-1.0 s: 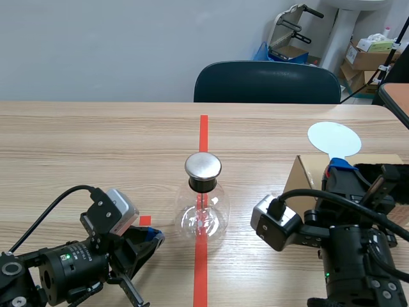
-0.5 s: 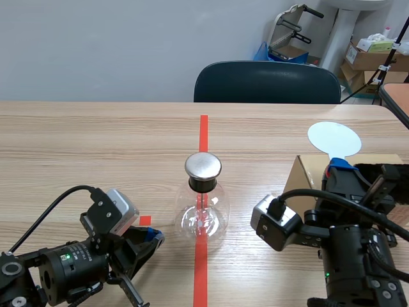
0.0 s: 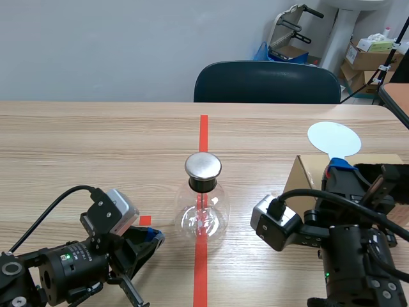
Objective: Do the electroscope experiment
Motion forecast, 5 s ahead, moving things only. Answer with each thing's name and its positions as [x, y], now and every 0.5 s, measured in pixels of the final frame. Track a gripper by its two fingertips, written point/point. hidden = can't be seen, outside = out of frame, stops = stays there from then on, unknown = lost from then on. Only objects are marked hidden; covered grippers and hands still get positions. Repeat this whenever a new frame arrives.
white paddle with red-taped handle: [335, 148] [327, 155] [349, 155] [346, 186] [343, 188] [339, 190] stops
robot's left gripper: [162, 237]/[162, 237] [155, 233]/[159, 238] [137, 214]/[146, 226] [129, 219]/[144, 243] [113, 221]/[131, 251] [93, 226]/[117, 276] [93, 229]/[116, 285] stops
robot's right gripper: [334, 169]/[334, 168] [327, 176]/[328, 176] [357, 176]/[358, 176] [354, 206]/[354, 205] [354, 206]/[354, 205] [344, 211]/[345, 210] [338, 222]/[352, 198] [334, 232]/[360, 186] stops

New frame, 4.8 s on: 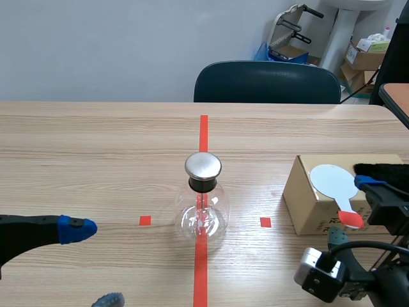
robot's left gripper: [94, 232]/[116, 287] [94, 232]/[116, 288] [94, 232]/[116, 288] [95, 232]/[118, 287] [96, 236]/[118, 291] [87, 220]/[114, 266] [66, 182]/[103, 205] outside/[23, 198] outside/[10, 179] outside/[30, 208] outside/[37, 227]
robot's right gripper: [334, 232]/[360, 186] [334, 232]/[361, 186] [334, 232]/[361, 186] [334, 232]/[361, 186] [335, 232]/[361, 186] [356, 284]/[391, 235] [367, 266]/outside [298, 184]/[351, 118] [330, 160]/[400, 108] [344, 188]/[406, 127] [342, 186]/[405, 125]

